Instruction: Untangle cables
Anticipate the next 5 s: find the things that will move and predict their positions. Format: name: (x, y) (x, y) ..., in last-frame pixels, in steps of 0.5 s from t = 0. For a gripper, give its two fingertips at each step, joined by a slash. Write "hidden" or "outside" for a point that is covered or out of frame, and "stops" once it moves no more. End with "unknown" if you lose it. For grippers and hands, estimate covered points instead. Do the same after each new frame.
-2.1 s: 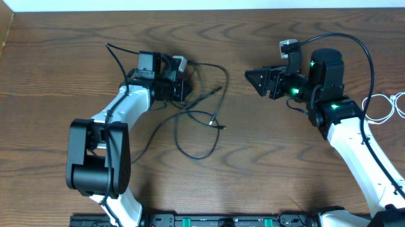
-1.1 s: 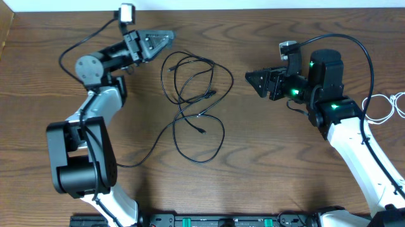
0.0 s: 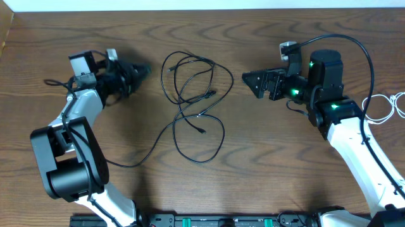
long knotted black cable: (189, 115) (189, 115) (189, 115) (189, 115) (189, 115) (190, 114) (192, 113) (194, 113) (196, 116) (199, 118) (200, 120)
shorter black cable: (188, 84) (188, 84) (188, 84) (188, 84) (189, 82) (195, 70) (204, 66) (208, 63) (209, 64) (209, 66) (210, 68)
robot's left gripper: (148, 73)/(149, 69) (136, 89)/(143, 84) (128, 99)/(137, 94) (127, 99)/(136, 95) (127, 99)/(136, 95) (134, 98)/(142, 95) (160, 70)/(177, 78) (166, 69)/(186, 79) (191, 75)/(209, 91) (197, 77)/(215, 94) (220, 84)/(221, 85)
robot's right gripper: (244, 76)/(264, 74) (229, 66)/(242, 71) (205, 74)/(215, 82) (194, 68)/(207, 77) (195, 68)/(201, 72) (199, 44)/(199, 44) (212, 33)/(212, 33) (206, 27)/(206, 27) (206, 19)/(206, 19) stops

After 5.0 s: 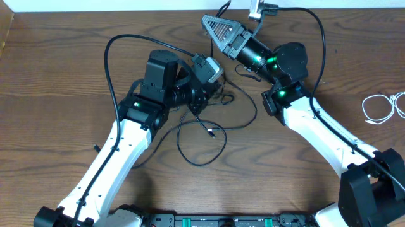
long knotted black cable: (200, 120) (202, 123) (205, 127) (204, 129) (200, 130) (196, 132) stops
shorter black cable: (210, 68) (213, 76) (219, 82) (216, 84) (203, 89) (207, 100) (214, 108) (220, 114) (219, 115) (219, 115) (216, 109)
robot's left gripper: (220, 84)/(221, 85) (239, 78)/(239, 79) (247, 69)/(247, 70) (235, 53)/(235, 54) (192, 31)/(192, 32) (165, 20)/(166, 20) (161, 41)/(162, 41) (148, 68)/(157, 67) (139, 71)/(153, 69) stops
robot's right gripper: (205, 20)/(205, 20) (205, 22)/(205, 22) (207, 24)/(207, 24) (209, 45)/(209, 45) (218, 62)/(218, 62) (213, 66)/(232, 70) (225, 74)/(251, 81) (220, 66)/(245, 74) (197, 77)/(216, 87) (193, 81)/(211, 90) (192, 89)/(192, 89)

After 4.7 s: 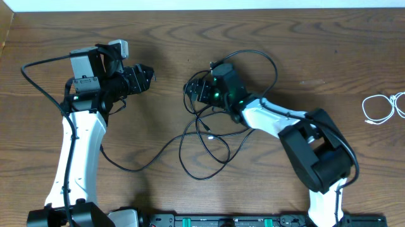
long knotted black cable: (197, 132) (196, 129) (195, 126) (199, 103) (201, 103) (201, 103) (197, 101) (195, 99) stops
shorter black cable: (219, 115) (215, 104) (210, 93) (214, 66) (211, 65) (204, 65) (187, 64) (166, 65) (159, 72) (161, 81) (159, 90)
robot's left gripper: (138, 72)/(152, 70) (138, 74)/(152, 72) (141, 79)/(156, 76) (172, 81)/(185, 82) (196, 81)/(211, 88) (181, 74)/(182, 74) (138, 72)/(139, 71) (104, 70)/(105, 70) (91, 57)/(92, 57) (114, 32)/(115, 32) (126, 30)/(128, 30)
robot's right gripper: (186, 87)/(202, 93) (191, 88)/(191, 88) (193, 59)/(193, 59) (207, 36)/(207, 36) (211, 28)/(211, 28) (211, 28)/(211, 28) (220, 28)/(220, 28) (232, 34)/(232, 34) (232, 43)/(245, 51) (236, 55)/(256, 62) (222, 78)/(231, 58)

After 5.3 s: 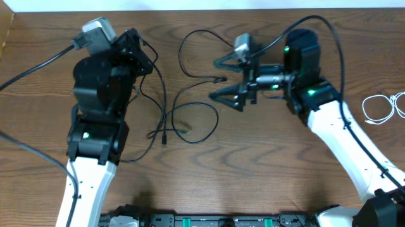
shorter black cable: (156, 96) (163, 91) (180, 97) (210, 107) (225, 111) (229, 111) (229, 111) (230, 111) (230, 111) (230, 111) (227, 109)
robot's left gripper: (135, 31)/(136, 31) (146, 35)/(147, 35) (183, 48)/(184, 48) (194, 60)/(195, 60) (180, 65)/(183, 66) (148, 78)/(158, 76) (149, 82)/(161, 79) stops
robot's right gripper: (209, 95)/(212, 67) (178, 99)/(189, 67) (180, 76)/(201, 48) (201, 55)/(208, 47) (213, 72)/(232, 64) (254, 92)/(275, 95) (256, 106)/(276, 111) (258, 112)/(276, 118) (270, 97)/(290, 104) (273, 110)/(292, 116) (272, 117)/(272, 117)

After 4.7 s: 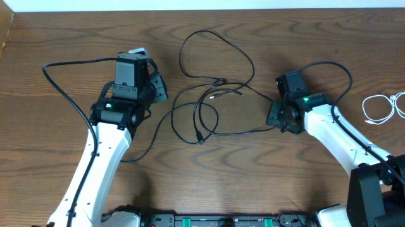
shorter black cable: (230, 111) (225, 107) (293, 83) (361, 58) (393, 102) hidden (404, 149) (396, 110) (392, 98) stops
robot's left gripper: (149, 82)/(162, 80) (149, 83)/(162, 80) (149, 83)/(162, 80) (149, 83)/(162, 80) (149, 83)/(162, 80) (149, 83)/(162, 80) (149, 83)/(162, 80) (149, 83)/(162, 80) (149, 83)/(162, 80) (143, 86)/(166, 81) (115, 96)/(139, 88)
robot's right gripper: (270, 119)/(283, 123) (269, 110)/(269, 110) (293, 37)/(293, 37) (395, 12)/(395, 12) outside outside outside outside outside (358, 41)/(377, 61) (280, 47)/(305, 57)

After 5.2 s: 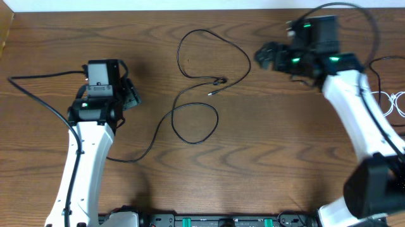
long knotted black cable: (192, 98) (192, 98) (192, 98) (192, 98) (192, 97) (193, 96) (193, 95) (187, 83) (186, 77) (192, 73) (199, 70)
robot's left gripper: (104, 101)/(128, 91) (99, 103)/(123, 93) (99, 103)/(123, 93) (99, 104)/(123, 93) (99, 104)/(123, 93) (99, 104)/(123, 94) (101, 104)/(125, 93) (122, 100)/(142, 91) (145, 94)/(161, 90) (157, 91)/(175, 91) (191, 91)/(208, 104)
robot's right gripper: (252, 58)/(277, 64) (212, 82)/(237, 83) (202, 91)/(227, 85) (208, 87)/(227, 71) (209, 89)/(223, 70) (214, 88)/(217, 84) (217, 86)/(217, 86) (203, 73)/(203, 73) (202, 67)/(202, 67) (205, 64)/(205, 64) (218, 55)/(218, 55)

